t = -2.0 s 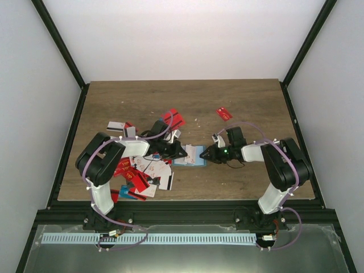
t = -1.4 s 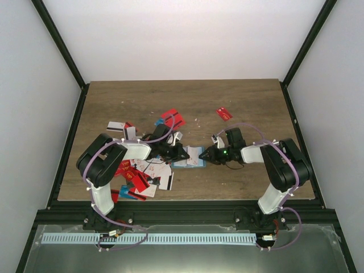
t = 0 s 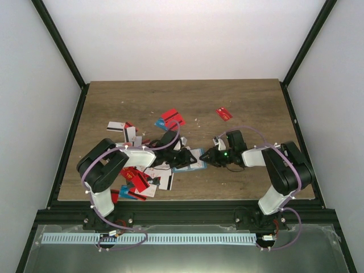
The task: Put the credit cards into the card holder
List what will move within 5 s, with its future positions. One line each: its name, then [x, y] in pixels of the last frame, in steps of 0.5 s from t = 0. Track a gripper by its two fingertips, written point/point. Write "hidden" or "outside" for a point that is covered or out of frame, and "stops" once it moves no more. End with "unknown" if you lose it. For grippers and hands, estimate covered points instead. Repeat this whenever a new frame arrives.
blue card holder: [189, 160] [189, 160] [189, 160] [189, 160] [190, 160] [191, 160] [195, 159] [189, 159] [180, 157] stops
robot's left gripper: [192, 163]/[196, 161] [184, 163]/[194, 160] [187, 159]/[187, 159] [187, 163]/[187, 163] [189, 163]/[189, 163] [191, 162]/[191, 162] [194, 160]/[195, 160] [176, 158]/[180, 158] [157, 162]/[165, 161] [153, 160]/[159, 159] [163, 154]/[166, 154]
robot's right gripper: [200, 158]/[203, 160] [202, 158]/[206, 160] [200, 156]/[204, 158] [198, 159]/[202, 162] [197, 160]/[201, 162] [195, 159]/[199, 160] [195, 158]/[199, 160] [185, 159]/[189, 160] [168, 156]/[175, 157] [163, 152]/[169, 154] [171, 148]/[177, 148]

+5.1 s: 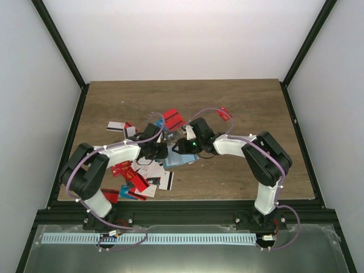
blue card holder: [180, 156] [189, 156] [195, 157] stops
robot's left gripper: [164, 154]/[167, 153] [177, 151]/[180, 151] [177, 154]/[183, 154] [150, 158]/[161, 156] [141, 164]/[152, 162] [148, 170]/[158, 167] [153, 175]/[164, 173] [152, 177]/[158, 176] [154, 181]/[155, 181] [156, 182]/[156, 182] [157, 182]/[157, 182]
robot's right gripper: [173, 149]/[179, 149] [183, 153]/[190, 154] [186, 153]/[193, 154] [180, 148]/[188, 148] [165, 158]/[172, 158] [170, 164]/[178, 164] [169, 167]/[177, 167] [164, 172]/[171, 173] [160, 167]/[168, 168] [159, 166]/[167, 167] [159, 168]/[164, 168]

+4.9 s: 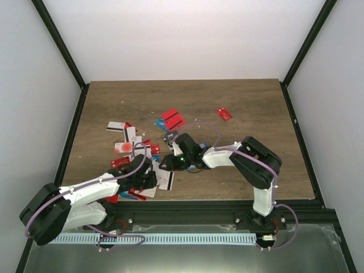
white floral card: [163, 177] [163, 177] [174, 170] [188, 162] [200, 154] [197, 154] [194, 155] [194, 156] [196, 157] stops
robot's left gripper: [157, 182]/[157, 182] [158, 181]/[158, 181] [156, 178]/[158, 178] [168, 164]/[170, 164] [176, 160]/[178, 160] [176, 159]/[178, 159] [178, 158]/[179, 158] [179, 158]/[180, 158] [180, 158]/[181, 158] stops
robot's right gripper: [160, 167]/[166, 167] [160, 172]/[162, 172] [164, 163]/[164, 163] [198, 149]/[199, 149] [200, 154]/[201, 154] [196, 153]/[197, 153] [193, 154]/[193, 154] [193, 157]/[193, 157] [194, 157]/[197, 159] [196, 156]/[202, 158] [195, 158]/[201, 160]

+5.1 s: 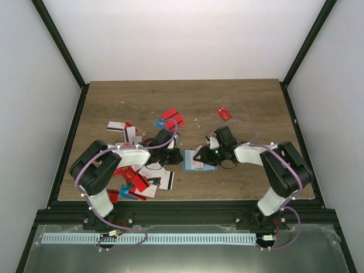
white floral card: [197, 159] [193, 159] [192, 160] [192, 162] [190, 162] stops
robot's left gripper: [181, 160]/[182, 160] [181, 160]/[182, 160] [180, 161]/[181, 161] [180, 163]/[181, 163] [179, 164]/[180, 164] [177, 165]/[179, 165] [169, 164]/[176, 163] [147, 175]/[158, 174] [132, 182]/[151, 175] [135, 185]/[149, 178] [135, 185]/[149, 179]
robot's right gripper: [194, 159]/[200, 161] [189, 159]/[195, 161] [186, 159]/[195, 161] [186, 161]/[197, 162] [183, 162]/[195, 164] [182, 163]/[195, 164] [182, 160]/[198, 161] [171, 168]/[185, 166] [172, 171]/[185, 168] [174, 171]/[188, 168] [178, 166]/[190, 164]

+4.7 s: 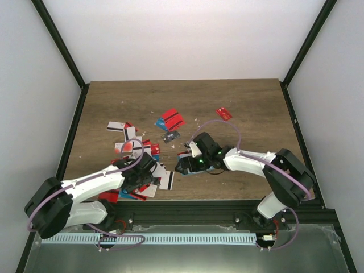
white floral card: [146, 190] [146, 190] [146, 190] [147, 190] [147, 191] [147, 191] [150, 191] [156, 192] [162, 194] stops
red card with black stripe: [137, 194] [137, 194] [137, 194] [139, 194] [139, 195] [139, 195] [142, 195] [145, 196] [149, 197] stops
red card with black stripe: [140, 182] [140, 182] [140, 182] [140, 182] [140, 182] [141, 182] hidden hidden hidden hidden [152, 180]
black credit card: [152, 181] [152, 181] [152, 181] [152, 181] [152, 181] [152, 181] [154, 182] [158, 182] [162, 182] stops
robot's left gripper: [135, 185]/[149, 178] [135, 186]/[148, 180] [136, 186]/[146, 181] [140, 187]/[148, 183] [134, 191]/[150, 185] [135, 189]/[150, 183] [135, 187]/[150, 181] [141, 185]/[151, 181] [154, 188]/[165, 186] [150, 188]/[162, 186] [147, 191]/[156, 191]
robot's right gripper: [176, 169]/[189, 166] [179, 164]/[190, 162] [179, 163]/[190, 162] [179, 164]/[190, 163] [180, 164]/[190, 164] [180, 167]/[191, 167] [179, 168]/[189, 167] [179, 168]/[189, 167] [179, 167]/[189, 166] [170, 169]/[180, 168] [173, 190]/[185, 190]

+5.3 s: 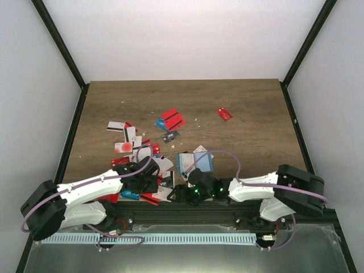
white floral card: [163, 194] [163, 194] [167, 193] [172, 191] [181, 171] [189, 145] [193, 127] [196, 115] [191, 116] [184, 119] [185, 127]
robot's left gripper: [148, 188]/[158, 188] [154, 187]/[162, 187] [159, 190]/[167, 190] [161, 192]/[169, 192] [161, 173]/[172, 173] [164, 148]/[176, 146] [179, 132]/[188, 132] [187, 121]/[192, 122] [191, 120]/[191, 120] [183, 125]/[183, 125] [182, 130]/[182, 130]
robot's right gripper: [167, 198]/[179, 200] [168, 198]/[178, 202] [165, 199]/[173, 203] [169, 197]/[171, 198] [178, 177]/[179, 177] [192, 143]/[192, 143] [196, 124]/[196, 124] [195, 122]/[195, 122] [193, 125]/[192, 126] [192, 131]/[198, 126] [192, 141]/[197, 133]

